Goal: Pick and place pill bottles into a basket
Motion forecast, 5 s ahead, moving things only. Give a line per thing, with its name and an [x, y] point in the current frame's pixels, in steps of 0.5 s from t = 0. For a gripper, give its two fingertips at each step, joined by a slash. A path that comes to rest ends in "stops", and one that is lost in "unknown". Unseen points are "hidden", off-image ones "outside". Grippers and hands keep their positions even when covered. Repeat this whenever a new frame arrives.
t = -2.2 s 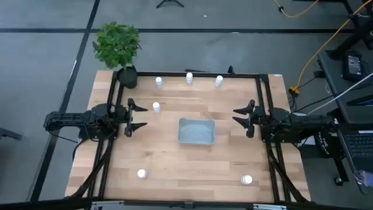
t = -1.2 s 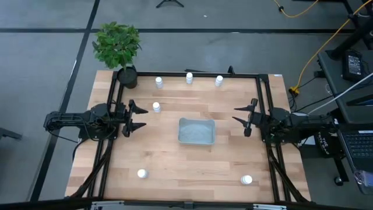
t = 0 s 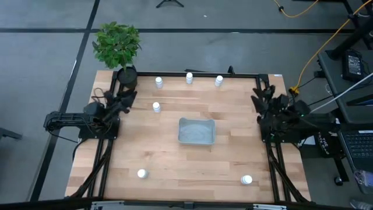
white pill bottle: [219, 81] [219, 81] [219, 81] [219, 81] [219, 81] [219, 81] [219, 81] [219, 81] [219, 81] [219, 82] [215, 102]
robot's left gripper: [135, 87]/[136, 91] [116, 65]/[120, 77] [144, 58]/[154, 70] [139, 75]/[150, 84] [140, 75]/[150, 85] stops
robot's right gripper: [251, 96]/[253, 89] [251, 63]/[257, 56] [225, 62]/[228, 56] [220, 67]/[222, 61] [220, 66]/[227, 57] [214, 76]/[222, 68] [215, 82]/[223, 74] [217, 86]/[223, 79] [216, 84]/[221, 79] [217, 84]/[220, 81] [213, 89]/[215, 83]

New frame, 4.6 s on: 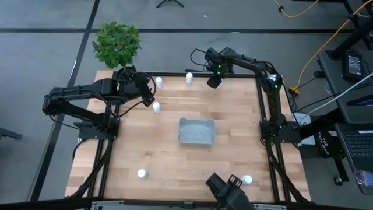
white pill bottle: [219, 82] [214, 105] [209, 128] hidden hidden hidden hidden [202, 128] stops
robot's left gripper: [142, 79]/[151, 88] [142, 77]/[151, 87] [157, 79]/[164, 90] [154, 77]/[162, 88] [153, 79]/[160, 90] [154, 79]/[161, 91] [155, 82]/[162, 93] stops
robot's right gripper: [216, 84]/[220, 80] [215, 92]/[216, 87] [213, 131]/[213, 123] [202, 130]/[202, 123] [201, 132]/[201, 126] [207, 131]/[208, 125] [202, 132]/[204, 123] [210, 127]/[214, 115] [233, 158]/[236, 142] [245, 175]/[252, 162] [243, 181]/[254, 174]

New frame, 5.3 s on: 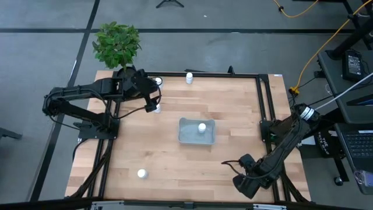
robot's left gripper: [157, 82]/[161, 95] [158, 81]/[163, 94] [159, 81]/[163, 94] [163, 82]/[167, 95] [152, 71]/[158, 84] [144, 66]/[152, 79] [145, 68]/[154, 80] [147, 70]/[155, 83] [147, 70]/[154, 83] [144, 79]/[151, 91] [148, 92]/[154, 104]
robot's right gripper: [246, 181]/[257, 175] [244, 182]/[255, 175] [246, 183]/[252, 180] [234, 167]/[239, 163] [206, 122]/[210, 117] [197, 128]/[198, 122] [193, 131]/[193, 125] [194, 128]/[195, 122] [191, 130]/[194, 119] [198, 100]/[203, 88] [216, 88]/[223, 78]

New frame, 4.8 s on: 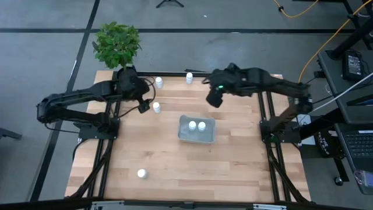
white pill bottle: [156, 107] [156, 107] [156, 107] [157, 107] [162, 107] [171, 113] [180, 122] [184, 127] [184, 130] stops
robot's left gripper: [147, 88]/[152, 99] [156, 97]/[161, 109] [152, 101]/[158, 111] [157, 105]/[160, 112] [159, 107]/[161, 111] [172, 107]/[172, 112] [181, 118]/[179, 124] [185, 125]/[184, 130] [187, 130]/[186, 135] [184, 120]/[183, 130] [169, 91]/[174, 103]
robot's right gripper: [211, 88]/[218, 78] [220, 95]/[226, 85] [218, 101]/[223, 91] [215, 99]/[221, 89] [215, 99]/[221, 89] [215, 99]/[221, 89] [215, 99]/[221, 89] [215, 99]/[220, 89] [215, 100]/[220, 90] [215, 100]/[220, 90] [204, 84]/[208, 73]

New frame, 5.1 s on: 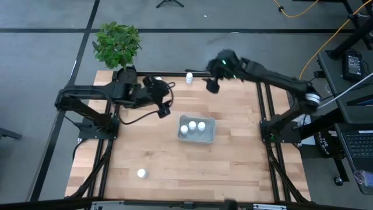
white pill bottle: [189, 78] [189, 78] [189, 78] [189, 78] [190, 78] [195, 82] [207, 104] hidden hidden hidden [203, 136]
robot's left gripper: [166, 87]/[172, 99] [164, 84]/[171, 96] [164, 84]/[170, 96] [164, 86]/[171, 97] [165, 86]/[171, 98] [161, 85]/[167, 98] [159, 79]/[164, 91] [160, 81]/[165, 93] [162, 85]/[166, 97] stops
robot's right gripper: [202, 80]/[206, 68] [189, 70]/[192, 60] [187, 78]/[191, 69] [187, 82]/[191, 72] [188, 82]/[190, 78] [195, 83]/[196, 78] [208, 107]/[208, 100] [206, 133]/[207, 127] [205, 138]/[206, 132] [205, 140]/[207, 135] [205, 139]/[210, 127]

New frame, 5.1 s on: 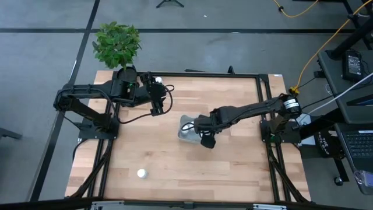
white pill bottle: [159, 82] [159, 82] [159, 82] [159, 82] hidden [159, 82] [159, 82] [167, 96] [178, 114] [188, 131] [192, 130]
robot's left gripper: [162, 85]/[165, 97] [155, 70]/[159, 82] [155, 65]/[162, 76] [158, 72]/[165, 82] [154, 78]/[161, 87] [157, 79]/[162, 86] [159, 81]/[161, 84] [166, 87]/[167, 91] [183, 102]/[183, 108] [188, 128]/[186, 134] [192, 126]/[190, 132]
robot's right gripper: [206, 137]/[211, 125] [221, 102]/[231, 90] stops

